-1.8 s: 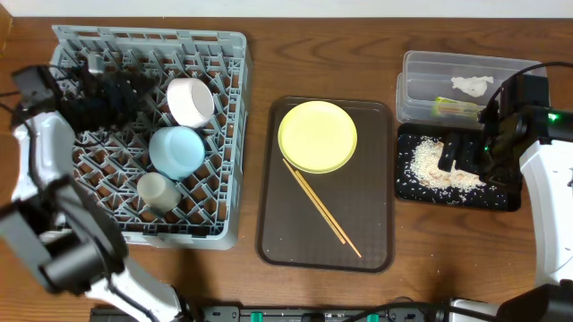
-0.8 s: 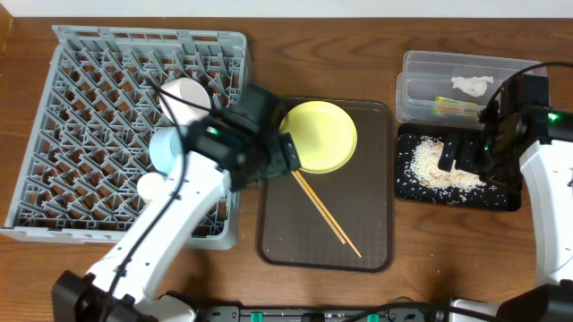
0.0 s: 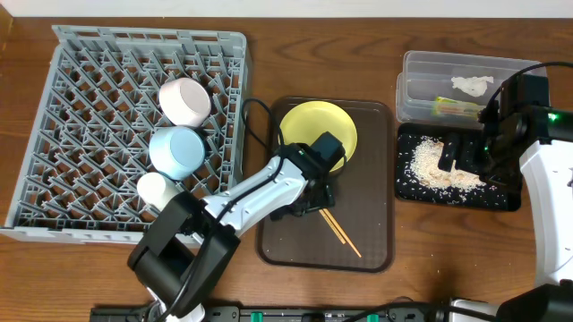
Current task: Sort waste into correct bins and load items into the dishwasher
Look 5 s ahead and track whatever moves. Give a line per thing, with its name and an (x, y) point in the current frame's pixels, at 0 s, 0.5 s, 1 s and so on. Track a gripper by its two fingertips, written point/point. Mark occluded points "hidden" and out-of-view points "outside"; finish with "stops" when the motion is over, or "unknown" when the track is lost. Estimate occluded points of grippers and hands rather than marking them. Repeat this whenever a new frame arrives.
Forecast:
wooden chopstick: (313, 201) (313, 201) (313, 201) (315, 201) (315, 201) (315, 201) (315, 201) (315, 201) (315, 201) (306, 208) (299, 216)
left gripper: (303, 199)/(319, 190) (303, 202)/(319, 193) (303, 205)/(320, 195) (304, 204)/(320, 194) (303, 205)/(318, 196) (302, 206)/(317, 197) (302, 206)/(316, 198) (303, 200)/(314, 192) (305, 200)/(313, 195) (301, 205)/(306, 201) (292, 207)/(297, 204)

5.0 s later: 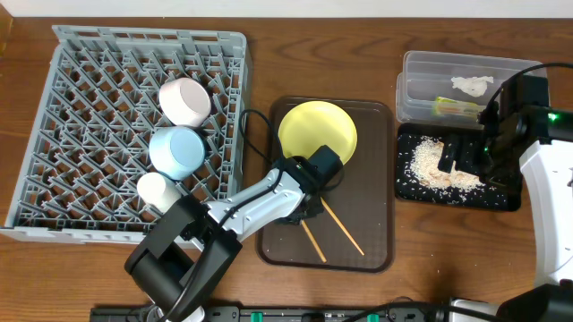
wooden chopstick: (299, 216) (299, 211) (275, 189) (227, 153) (223, 160) (221, 165) stops
wooden chopstick: (330, 212) (330, 212) (330, 212) (330, 212) (330, 212) (330, 212) (330, 213) (325, 216) (319, 215) (289, 195) (229, 160)
yellow plate: (317, 137) (317, 137) (317, 137) (317, 137) (317, 137) (317, 137) (317, 137) (317, 137) (321, 136) (330, 135) (330, 135)
left gripper: (292, 207)/(297, 204) (293, 201)/(299, 199) (271, 177)/(276, 176) (224, 142)/(230, 142) (220, 144)/(227, 144) (261, 162)/(272, 159) (310, 185)/(324, 178) (309, 197)/(318, 192) (311, 199)/(316, 197) (285, 179)/(291, 178) (227, 140)/(233, 140)

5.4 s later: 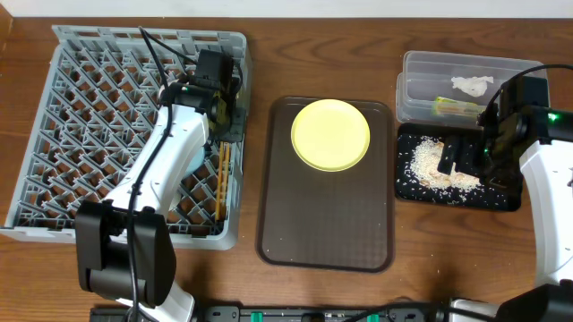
wooden chopstick: (227, 158) (221, 169) stops
yellow plate: (330, 135) (330, 135) (330, 135) (324, 130) (314, 134) (302, 137) (285, 127) (268, 114) (251, 109) (247, 114) (289, 127)
left gripper: (224, 134)/(233, 134) (295, 140)/(307, 146) (334, 157)/(345, 170) (337, 157)/(345, 168) (331, 158)/(338, 166) (323, 159)/(329, 164) (307, 148)/(313, 154) (289, 134)/(295, 140) (270, 117)/(276, 123) (256, 98)/(261, 108) (278, 109)/(282, 123)

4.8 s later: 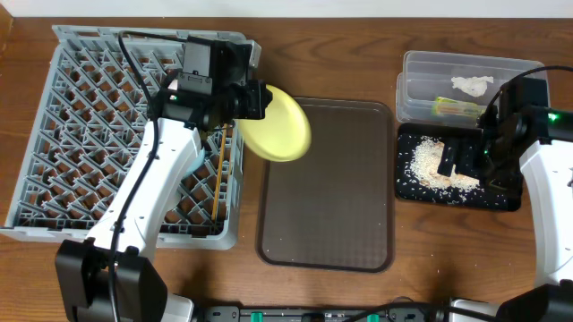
yellow plate: (272, 123) (308, 132) (325, 136) (324, 135) (311, 135) (298, 132) (293, 112) (254, 88) (234, 94) (231, 99) (231, 109)
left gripper: (260, 93)/(260, 109) (299, 127)/(307, 140) (336, 155)/(347, 168) (336, 159)/(345, 172) (329, 157)/(335, 165) (319, 151)/(325, 157) (310, 134)/(316, 140) (268, 101)/(275, 106) (244, 91)/(252, 94) (235, 84)/(244, 86) (233, 89)/(242, 91)

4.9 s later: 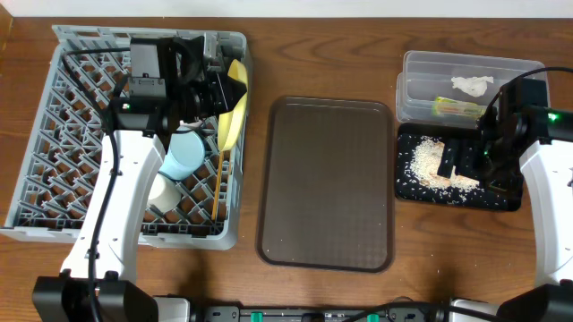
yellow plate: (232, 106) (228, 123) stops
left gripper: (235, 87)/(244, 89) (217, 99)/(227, 106) (216, 112)/(222, 135) (232, 150)/(234, 179) (178, 187)/(222, 200) (176, 199)/(220, 206) (176, 199)/(220, 206) (176, 199)/(220, 206) (170, 198)/(217, 205) (157, 195)/(210, 203) (143, 193)/(202, 200)
right gripper: (450, 141)/(443, 174) (449, 137)/(442, 170) (442, 122)/(435, 155) (433, 122)/(429, 159) (442, 184)/(438, 220) (441, 215)/(441, 248) (434, 203)/(455, 223) (428, 191)/(470, 198) (424, 183)/(479, 183) stops

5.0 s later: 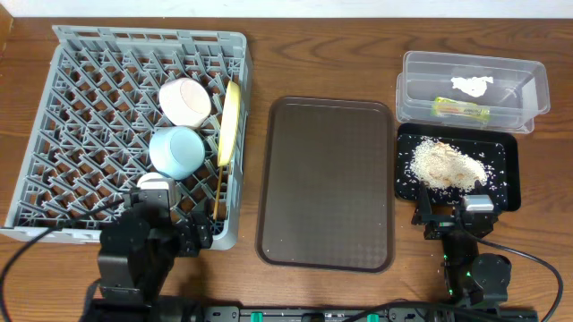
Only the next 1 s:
left gripper: (143, 193)/(202, 200) (158, 190)/(205, 188) (159, 185)/(206, 185)

